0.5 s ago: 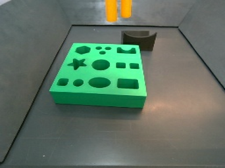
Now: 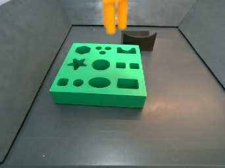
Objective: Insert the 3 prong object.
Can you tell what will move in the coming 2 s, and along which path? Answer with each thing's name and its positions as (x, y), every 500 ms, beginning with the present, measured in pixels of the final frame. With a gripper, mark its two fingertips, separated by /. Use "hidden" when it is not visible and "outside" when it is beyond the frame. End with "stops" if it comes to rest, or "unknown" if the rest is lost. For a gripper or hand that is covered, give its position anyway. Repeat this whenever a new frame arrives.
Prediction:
orange three-prong peg: (115, 12) (104, 20) (104, 26) (103, 32) (102, 35)
robot gripper: outside (93, 22)/(119, 16) (94, 28)/(116, 23) (94, 34)/(115, 29) (94, 38)/(114, 33)

